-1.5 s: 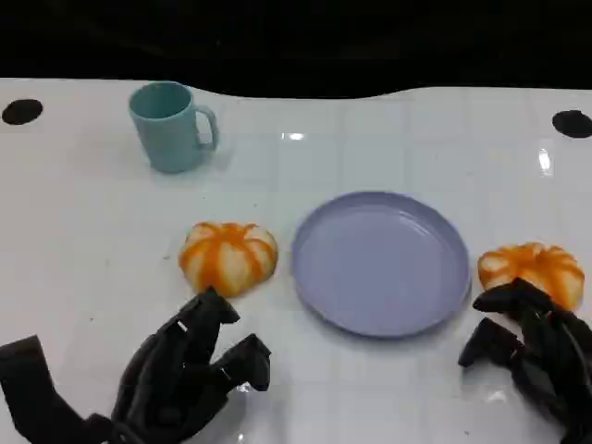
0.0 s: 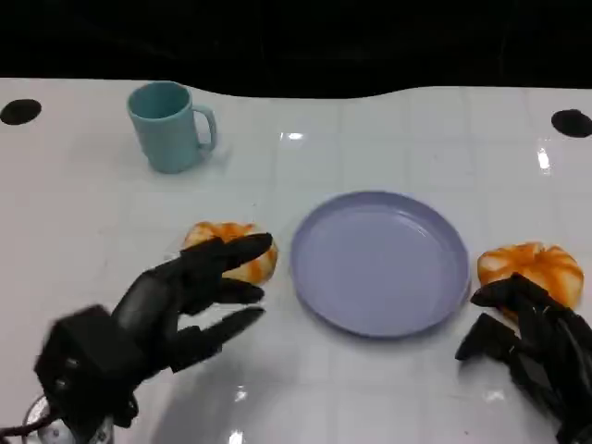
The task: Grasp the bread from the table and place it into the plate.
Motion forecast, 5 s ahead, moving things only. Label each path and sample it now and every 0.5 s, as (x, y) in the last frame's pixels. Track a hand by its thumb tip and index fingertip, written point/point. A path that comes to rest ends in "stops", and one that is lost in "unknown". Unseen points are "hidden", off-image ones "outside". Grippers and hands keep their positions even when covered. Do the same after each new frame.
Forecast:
orange striped bread roll: (228, 258) (228, 258) (228, 258) (229, 258) (229, 256) (229, 251) (229, 234) (238, 215) (285, 191) (324, 196) (360, 221)
hand on the left: (262, 311)/(270, 240) (255, 306)/(262, 227) (248, 302)/(254, 214) (242, 297)/(248, 205) (240, 291)/(248, 215) (238, 283)/(248, 220) (234, 267)/(246, 210) (238, 249)/(253, 197) (274, 228)/(298, 176) (307, 230)/(338, 181) (339, 248)/(376, 204)

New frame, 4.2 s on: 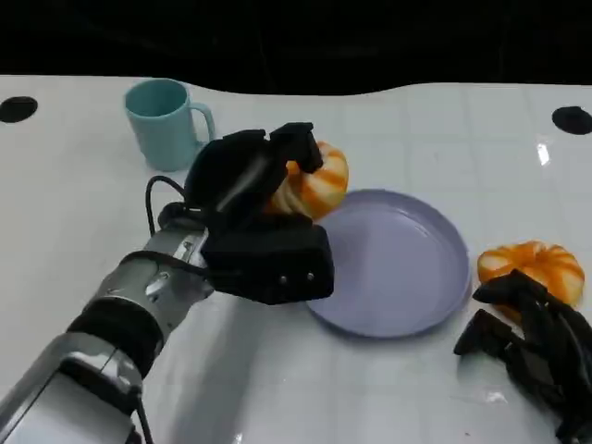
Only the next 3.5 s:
orange striped bread roll: (303, 181) (339, 206) (374, 230) (364, 252) (355, 273) stops
hand on the left: (289, 220)/(315, 167) (320, 237)/(353, 191) (352, 254)/(391, 214) (356, 247)/(394, 190) (361, 240)/(397, 166) (331, 247)/(345, 169) (307, 262)/(278, 197) (265, 344)/(231, 275)

